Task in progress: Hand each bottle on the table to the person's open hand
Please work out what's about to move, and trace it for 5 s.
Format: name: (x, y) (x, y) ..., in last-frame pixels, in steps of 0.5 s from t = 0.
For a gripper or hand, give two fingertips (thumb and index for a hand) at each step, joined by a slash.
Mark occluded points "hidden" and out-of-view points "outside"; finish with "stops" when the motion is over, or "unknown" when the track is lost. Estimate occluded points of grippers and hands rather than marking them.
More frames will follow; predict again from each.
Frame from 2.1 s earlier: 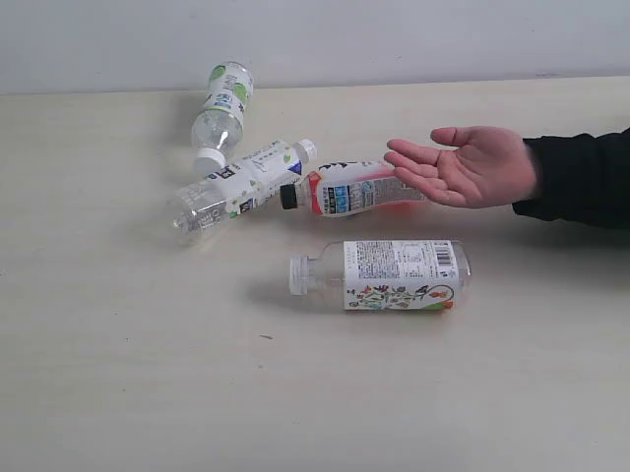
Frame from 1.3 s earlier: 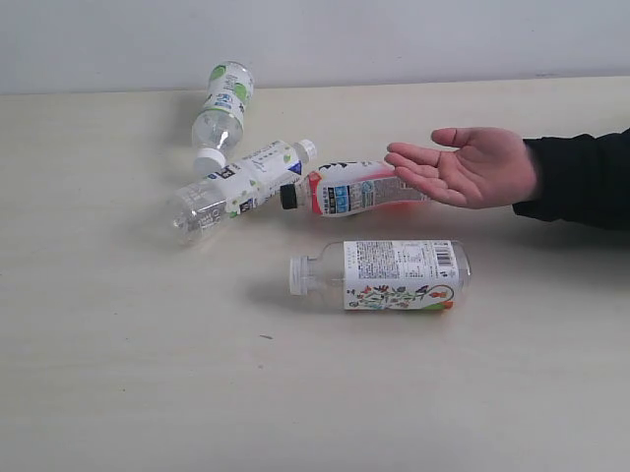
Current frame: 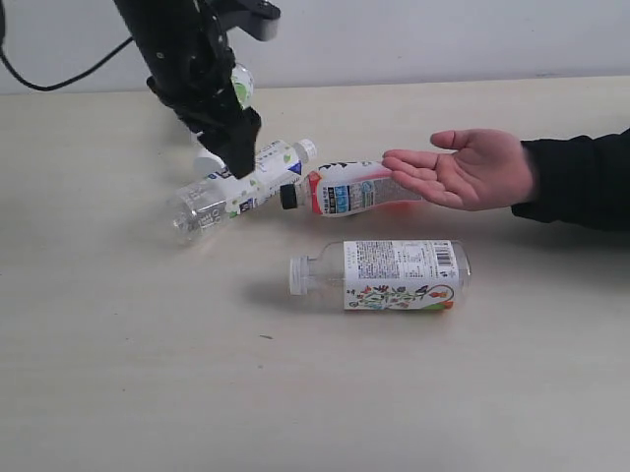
clear bottle with white and blue label: (243, 189) (243, 189) (243, 189) (243, 189) (243, 189) (244, 191) (244, 188) (235, 151) (274, 108) (413, 95) (517, 95)
pink bottle with black cap: (358, 188) (358, 188) (358, 188) (358, 188) (358, 188) (359, 186) (376, 204) (380, 204) stops
robot's left gripper: (209, 127)/(244, 174) (218, 163)/(249, 223) (227, 153)/(256, 215) (223, 169)/(250, 229) (224, 177)/(251, 236) (221, 184)/(247, 243) (221, 197)/(240, 233) (211, 155)/(243, 187) (231, 135)/(284, 147) (398, 134)/(471, 115) (536, 148)/(611, 104)

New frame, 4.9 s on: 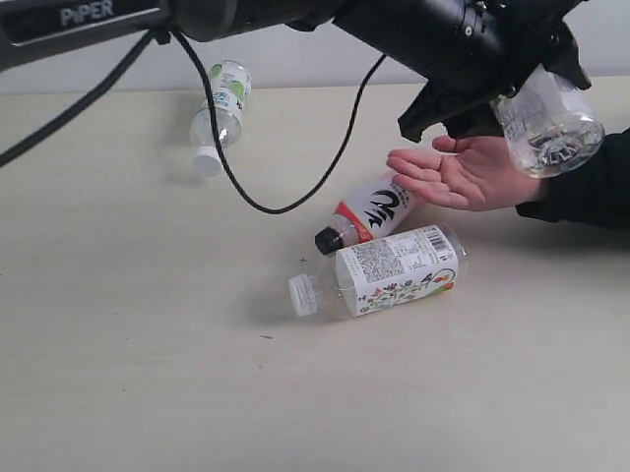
clear bottle with white and blue label: (522, 88) (490, 140) (479, 161) (474, 171) (468, 180) (469, 178) (513, 148) hidden hidden hidden hidden
person's hand: (433, 143)/(388, 153) (441, 151)/(402, 168) (443, 156)/(398, 179) (447, 160)/(403, 184) (446, 162)/(402, 189) (447, 160)/(408, 183) (491, 107)/(448, 126) outside outside outside outside
robot's left gripper: (534, 138)/(610, 94) (506, 190)/(569, 154) (487, 210)/(549, 178) (481, 221)/(543, 190) (462, 226)/(545, 191) (458, 225)/(541, 192) (411, 154)/(502, 125) (365, 117)/(366, 117) (409, 185)/(409, 186) (393, 221)/(404, 246) (387, 206)/(411, 263)

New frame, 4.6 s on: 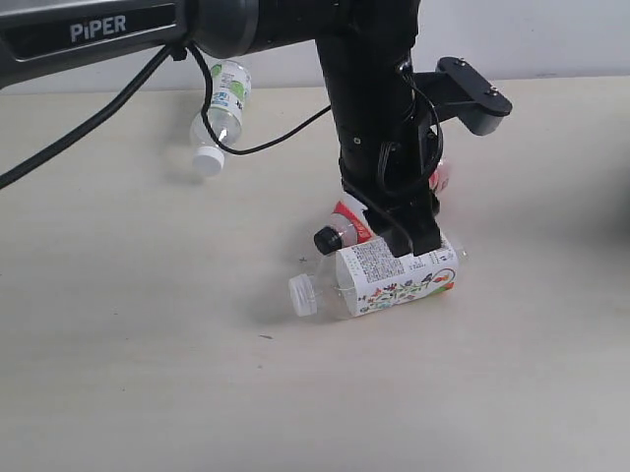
wide clear bottle with floral label: (381, 272) (381, 272) (381, 272) (382, 274) (384, 276) (385, 278) (386, 277) (389, 288) (390, 274) (408, 215) (445, 157)
person's hand: outside outside (433, 111)/(405, 129) (433, 111)/(405, 129) (432, 111)/(406, 128) (431, 110)/(406, 128) (430, 111)/(405, 129) (430, 112)/(406, 132) (429, 114)/(404, 134) (430, 116)/(396, 139) (431, 124)/(380, 154)
robot's left gripper: (390, 213)/(408, 256) (387, 206)/(411, 263) (386, 201)/(412, 270) (381, 211)/(406, 283) (366, 233)/(386, 304) (372, 249)/(394, 319) (379, 247)/(398, 318) (381, 273)/(389, 326) (372, 275)/(385, 328) (382, 207)/(419, 256) (423, 142)/(495, 157)

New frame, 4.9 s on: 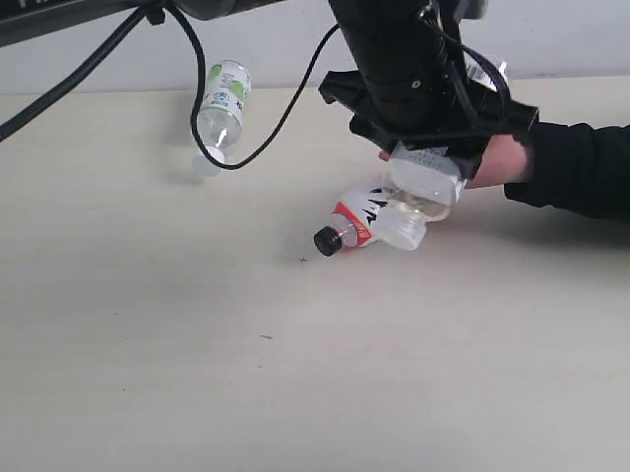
wide clear bottle with floral label: (443, 157) (452, 155) (460, 153) (469, 150) (466, 154) (463, 156) (463, 152) hidden hidden hidden hidden
person's hand: (430, 123)/(380, 153) (432, 130)/(382, 157) (435, 137)/(383, 161) (437, 144)/(385, 165) (439, 146)/(387, 172) (433, 145)/(388, 174) (413, 141)/(387, 170) outside outside outside (534, 115)/(530, 155)
robot's left gripper: (412, 155)/(478, 178) (455, 137)/(527, 113) (469, 171)/(530, 140) (466, 183)/(527, 154) (456, 197)/(532, 171) (447, 210)/(525, 192) (414, 175)/(495, 172) (345, 114)/(358, 121) (286, 130)/(288, 131) (197, 221)/(199, 223) (184, 219)/(186, 221)

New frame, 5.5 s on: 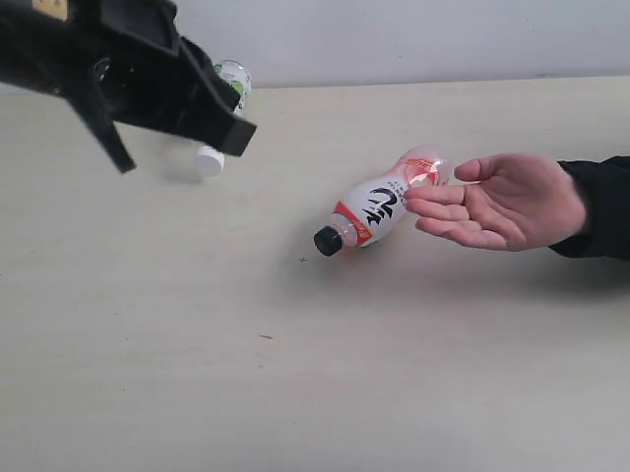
pink bottle with black cap: (385, 200) (385, 200) (385, 200) (385, 200) (385, 200) (385, 200) (382, 199) (380, 149) (390, 105) (438, 96) (486, 131)
person's hand: (455, 172)/(405, 194) (453, 174)/(403, 194) (451, 175)/(401, 195) (453, 181)/(403, 203) (452, 182)/(402, 205) (450, 183)/(400, 207) (448, 184)/(396, 218) (447, 181)/(392, 217) (444, 174)/(392, 197) (443, 176)/(395, 196) (447, 179)/(401, 195)
robot's left gripper: (233, 103)/(235, 104) (271, 99)/(273, 101) (298, 105)/(319, 120) (354, 100)/(409, 148) (379, 126)/(430, 171) (377, 158)/(423, 202) (369, 197)/(406, 235) (358, 144)/(406, 176) (362, 110)/(428, 130) (406, 107)/(487, 114) (458, 153)/(554, 138)

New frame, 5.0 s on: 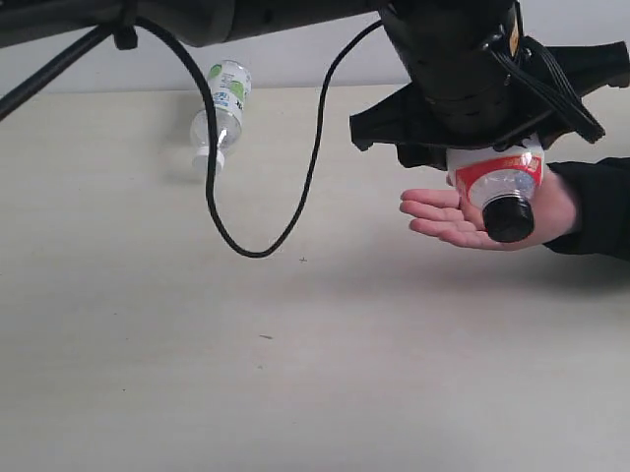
pink bottle with black cap: (486, 131) (505, 195) (498, 202) (494, 207) (488, 203) hidden hidden hidden hidden hidden hidden
person's hand: (447, 179)/(401, 195) (454, 187)/(407, 209) (455, 193)/(400, 220) (459, 197)/(418, 227) (461, 185)/(403, 215) outside outside outside outside outside (476, 86)/(474, 117)
robot's left gripper: (458, 153)/(554, 138) (488, 217)/(575, 198) (482, 225)/(568, 208) (468, 238)/(565, 222) (444, 211)/(569, 202) (389, 114)/(419, 122) (104, 61)/(105, 62) (99, 102)/(100, 102) (120, 90)/(121, 90) (146, 14)/(147, 14) outside

